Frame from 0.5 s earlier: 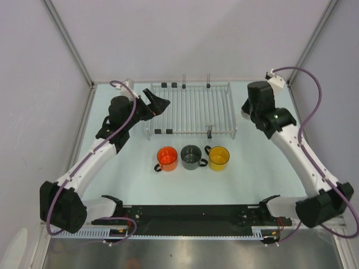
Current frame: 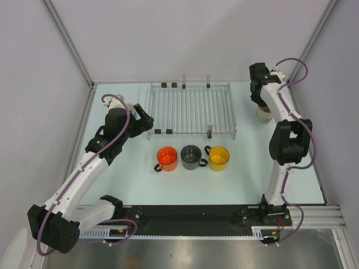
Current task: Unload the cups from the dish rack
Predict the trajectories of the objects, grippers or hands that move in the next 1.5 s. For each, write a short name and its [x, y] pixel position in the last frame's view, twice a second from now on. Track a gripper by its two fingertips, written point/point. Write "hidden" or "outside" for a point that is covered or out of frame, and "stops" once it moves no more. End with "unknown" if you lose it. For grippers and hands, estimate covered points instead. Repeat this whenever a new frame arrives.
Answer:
robot's right gripper: [261, 104]/[263, 105] [256, 110]/[258, 111] [256, 110]/[258, 111] [255, 82]/[271, 95]

